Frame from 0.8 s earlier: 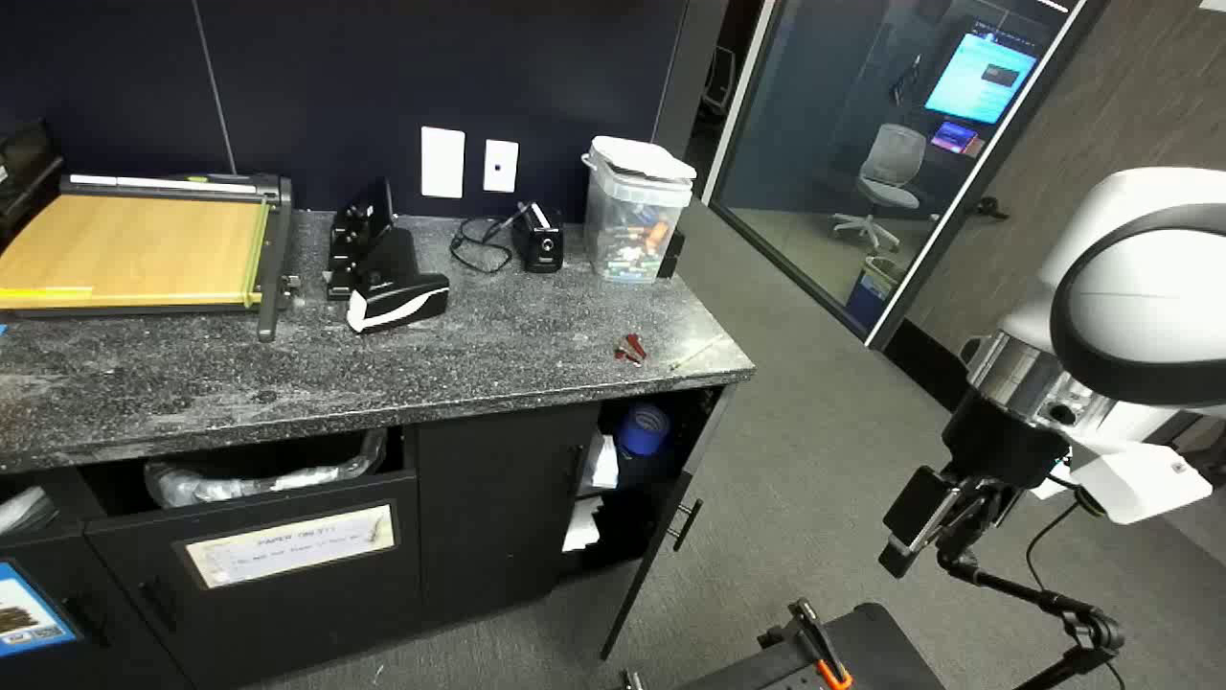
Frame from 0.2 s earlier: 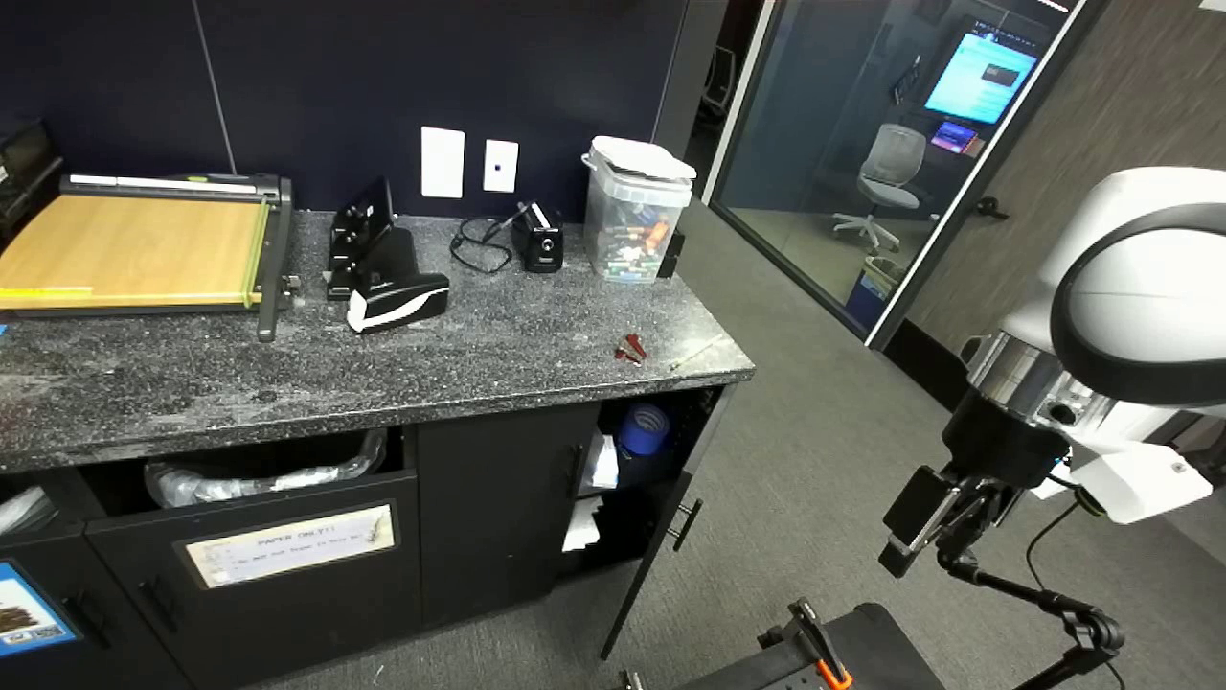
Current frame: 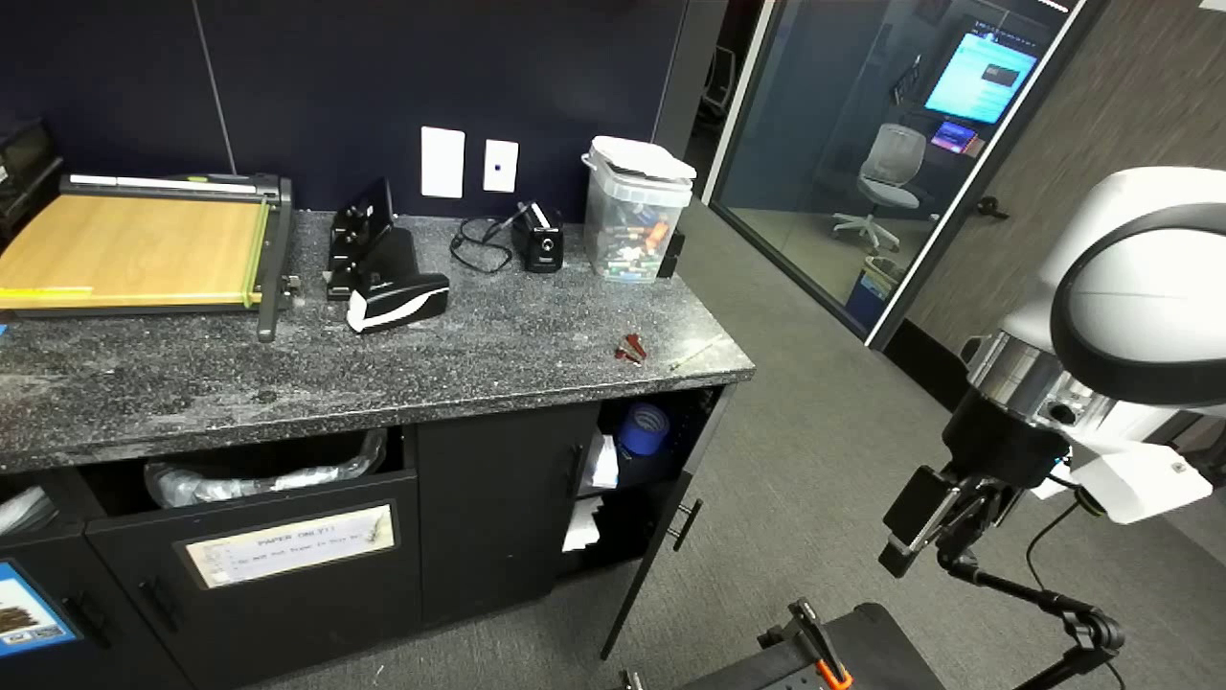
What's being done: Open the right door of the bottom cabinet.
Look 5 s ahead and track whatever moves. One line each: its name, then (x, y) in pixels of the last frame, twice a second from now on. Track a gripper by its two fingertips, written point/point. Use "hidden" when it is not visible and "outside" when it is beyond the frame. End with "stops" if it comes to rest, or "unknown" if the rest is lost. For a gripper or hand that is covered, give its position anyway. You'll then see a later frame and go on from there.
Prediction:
black cabinet door: (498, 514) (498, 514) (498, 514) (498, 514) (498, 514) (498, 514) (498, 514) (498, 517) (497, 525) (486, 551) (451, 570)
gripper: (947, 549)/(894, 565) (853, 498)/(795, 501) (712, 426)/(654, 418) (650, 445)/(600, 438) (628, 486)/(581, 485) (606, 480)/(561, 486) (599, 464)/(565, 468) (579, 477)/(569, 479) (580, 492)/(571, 493) (565, 555)/(554, 557) (480, 651)/(464, 656)

